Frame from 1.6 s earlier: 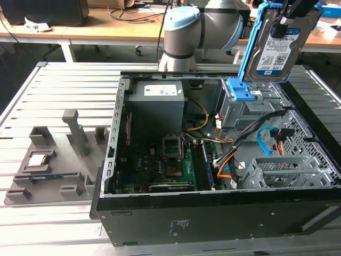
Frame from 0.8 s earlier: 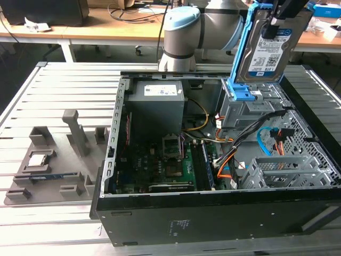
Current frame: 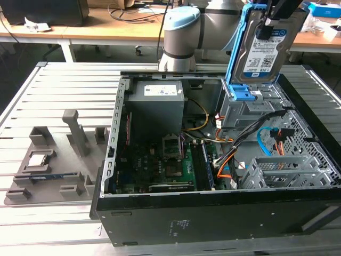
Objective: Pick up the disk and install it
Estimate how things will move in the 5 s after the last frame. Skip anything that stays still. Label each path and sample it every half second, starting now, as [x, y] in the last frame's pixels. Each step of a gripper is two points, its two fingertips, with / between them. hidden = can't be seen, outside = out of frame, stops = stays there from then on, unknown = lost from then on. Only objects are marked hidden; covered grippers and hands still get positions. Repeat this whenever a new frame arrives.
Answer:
hard disk in blue caddy: [263, 44] [261, 45] [258, 47] [257, 49] [256, 50] [256, 53] [258, 56] [261, 59] [265, 65] [269, 71] [275, 80]
black two-finger gripper: [262, 39]/[261, 33] [260, 40]/[258, 35] [257, 42]/[256, 36] [256, 43]/[254, 38] [255, 45]/[253, 39] [255, 48]/[253, 42] [257, 51]/[255, 45] [259, 53]/[258, 47] [264, 60]/[262, 53] [268, 66]/[266, 59] [274, 76]/[272, 69]

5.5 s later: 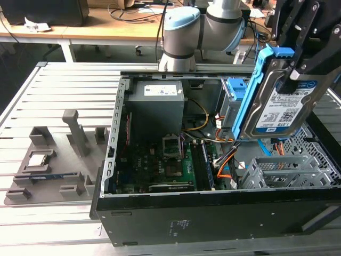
hard disk in blue caddy: [284, 95] [289, 103] [295, 109] [304, 112] [313, 116] [317, 119] [318, 120] [318, 120] [317, 122] [315, 126] [313, 129]
black two-finger gripper: [285, 93]/[281, 85] [290, 102]/[287, 94] [298, 109]/[294, 101] [308, 112]/[304, 104] [318, 116]/[313, 108] [322, 119]/[317, 111] [323, 121]/[319, 113] [323, 121]/[319, 113] [323, 123]/[318, 115] [321, 128]/[317, 120] [318, 130]/[314, 122]

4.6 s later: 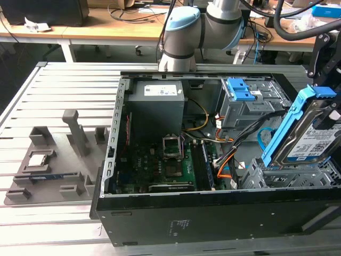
hard disk in blue caddy: [315, 127] [312, 129] [310, 131] [308, 132] [305, 137] [301, 142] [297, 148] [282, 173] [278, 180] stops
black two-finger gripper: [321, 129]/[316, 121] [318, 130]/[313, 122] [316, 131]/[311, 123] [314, 133]/[309, 125] [310, 137]/[305, 130] [306, 142]/[301, 135] [302, 146]/[297, 138] [302, 146]/[287, 134] [299, 143]/[288, 134] [296, 139]/[291, 135] [299, 137]/[294, 133]

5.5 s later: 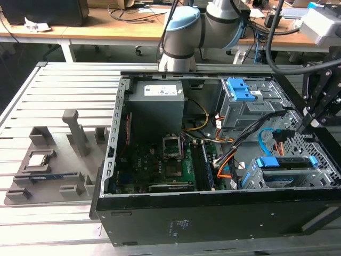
black power connector with red and orange wires: [285, 134] [285, 134] [285, 134] [285, 134] [285, 134] [285, 134] [285, 134] [284, 134] [284, 135] [291, 143] [295, 148]
black two-finger gripper: [304, 133]/[299, 129] [299, 132]/[295, 129] [295, 132]/[291, 129] [291, 132]/[287, 128] [292, 133]/[286, 127] [293, 135]/[284, 125] [291, 137]/[282, 126] [287, 138]/[280, 129] [284, 138]/[280, 134] [291, 146]/[287, 143] [295, 152]/[292, 148]

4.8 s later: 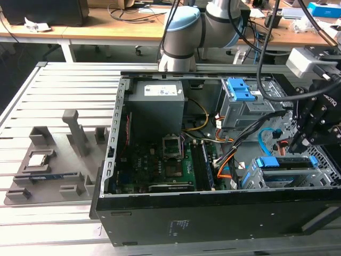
black power connector with red and orange wires: [295, 147] [296, 149] [296, 152] [297, 154] [298, 156] stops
black two-finger gripper: [295, 151]/[291, 148] [296, 153]/[292, 150] [297, 155]/[293, 151] [297, 157]/[294, 153] [298, 159]/[295, 155] [299, 159]/[295, 155] [300, 158]/[296, 155] [303, 154]/[299, 150] [306, 149]/[302, 145] [309, 144]/[305, 141] [312, 140]/[308, 136]

